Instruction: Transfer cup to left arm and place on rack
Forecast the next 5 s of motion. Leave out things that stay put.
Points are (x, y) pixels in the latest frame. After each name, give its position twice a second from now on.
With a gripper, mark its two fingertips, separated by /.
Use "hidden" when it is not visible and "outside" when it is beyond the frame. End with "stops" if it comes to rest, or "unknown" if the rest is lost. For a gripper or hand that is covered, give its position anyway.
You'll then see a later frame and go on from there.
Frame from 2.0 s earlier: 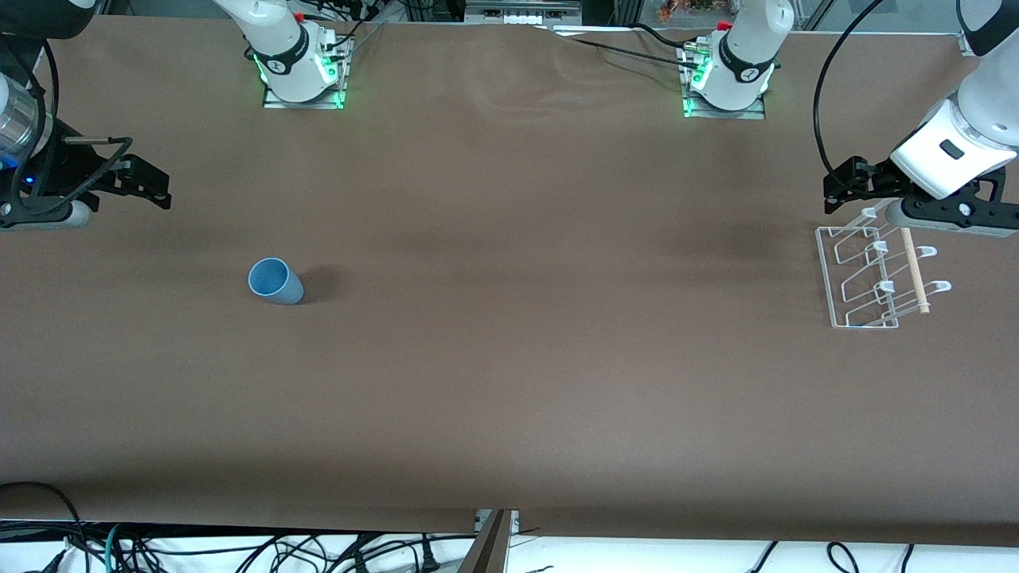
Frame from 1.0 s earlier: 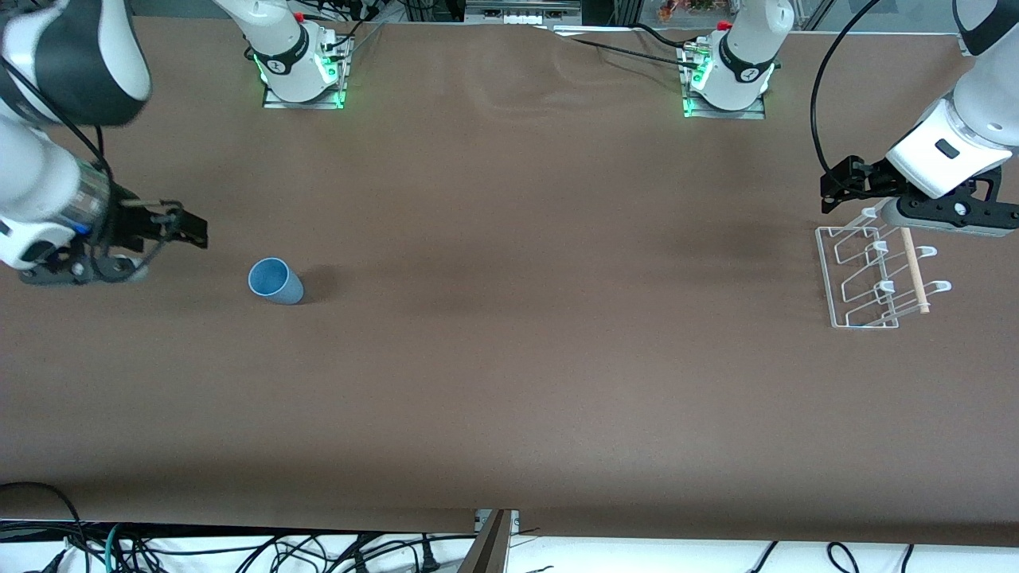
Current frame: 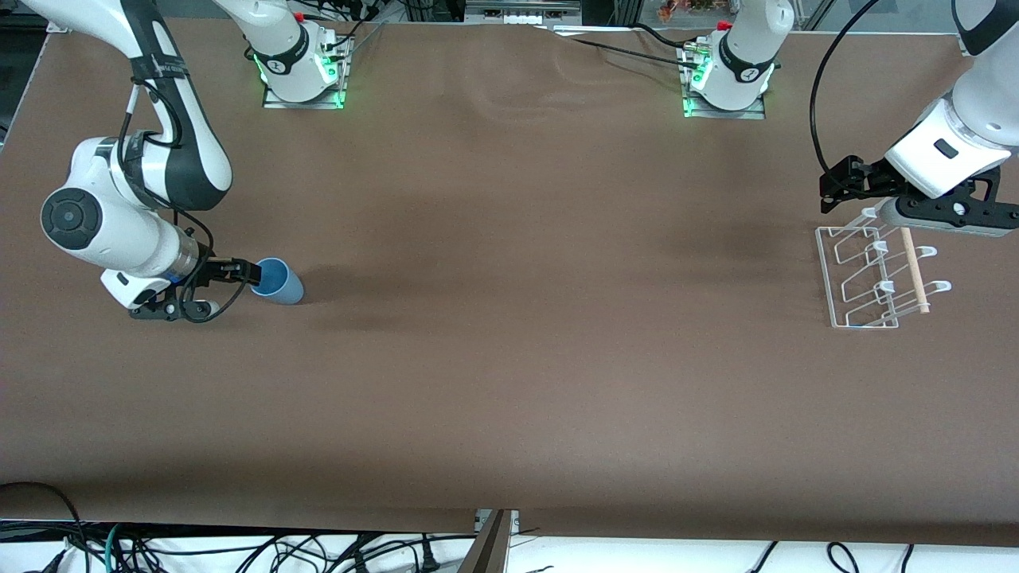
blue plastic cup: (275, 282) (275, 282) (275, 282) (275, 282) (297, 295) (407, 300) (533, 291) (616, 276) (625, 269) stops
robot's left gripper: (824, 207)/(889, 215) (824, 207)/(888, 215) (824, 207)/(888, 215) (824, 207)/(888, 215) (809, 205)/(874, 215) (794, 207)/(854, 217) (776, 195)/(819, 233) (741, 195)/(760, 251) (720, 220)/(729, 278) (666, 240)/(671, 296) (644, 248)/(648, 301)
robot's right gripper: (208, 281)/(254, 281) (220, 279)/(264, 279) (230, 278)/(272, 277) (256, 279)/(268, 278) (272, 295)/(274, 295) (382, 300)/(384, 301) (518, 285)/(520, 286) (600, 268)/(602, 269) (609, 260)/(611, 262) stops

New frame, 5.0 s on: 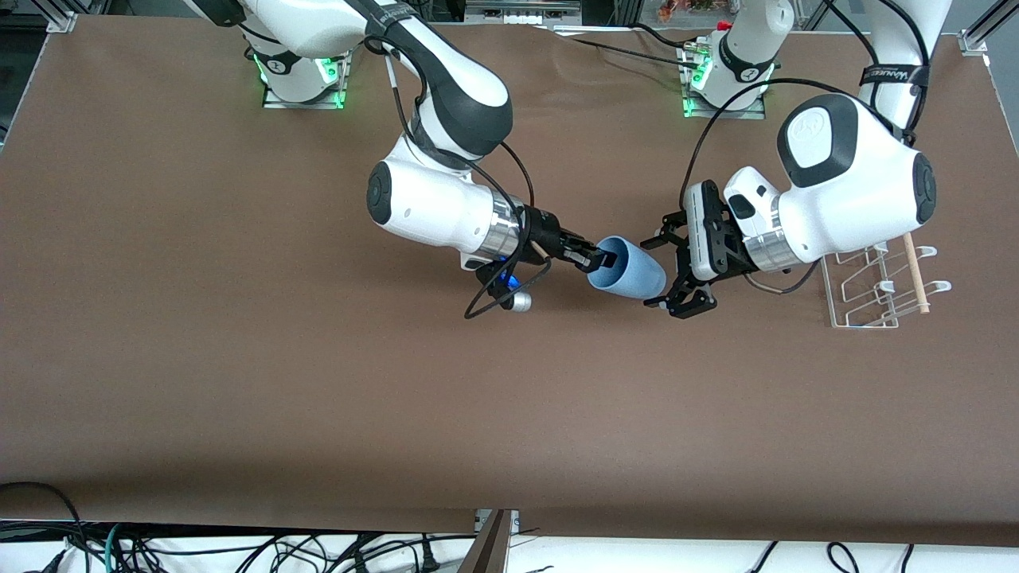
blue plastic cup: (626, 269) (626, 269) (627, 269) (638, 268) (676, 260) (728, 255) hidden hidden (898, 248) (905, 253) (909, 258)
robot's left gripper: (642, 249)/(646, 302) (625, 255)/(628, 304) (623, 260)/(626, 301) (628, 259)/(631, 299) (670, 246)/(673, 286) (800, 224)/(808, 264) (900, 199)/(918, 238) (899, 199)/(926, 233) (906, 227)/(927, 261) (915, 241)/(933, 276) (914, 242)/(930, 275)
robot's right gripper: (611, 259)/(612, 260) (611, 259)/(612, 260) (611, 259)/(613, 260) (588, 260)/(612, 279) (510, 273)/(541, 300) (396, 290)/(437, 307) (256, 298)/(307, 301) (159, 267)/(219, 264) (112, 243)/(176, 244) (92, 237)/(159, 237) (93, 235)/(159, 236)

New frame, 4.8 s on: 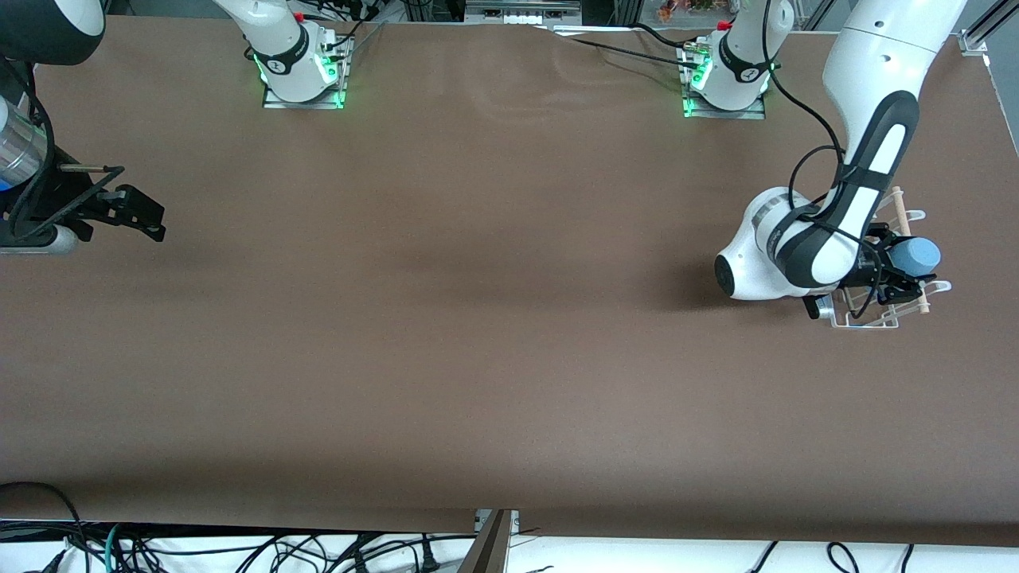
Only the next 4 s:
blue plastic cup: (911, 256) (907, 260) (903, 263) (883, 280) (868, 290) stops
robot's left gripper: (915, 242)/(933, 276) (909, 243)/(924, 275) (910, 250)/(925, 282) (905, 253)/(919, 287) (915, 245)/(938, 286) (849, 188)/(902, 216) (794, 195)/(852, 205) (863, 216)/(929, 217) (824, 225)/(885, 229)

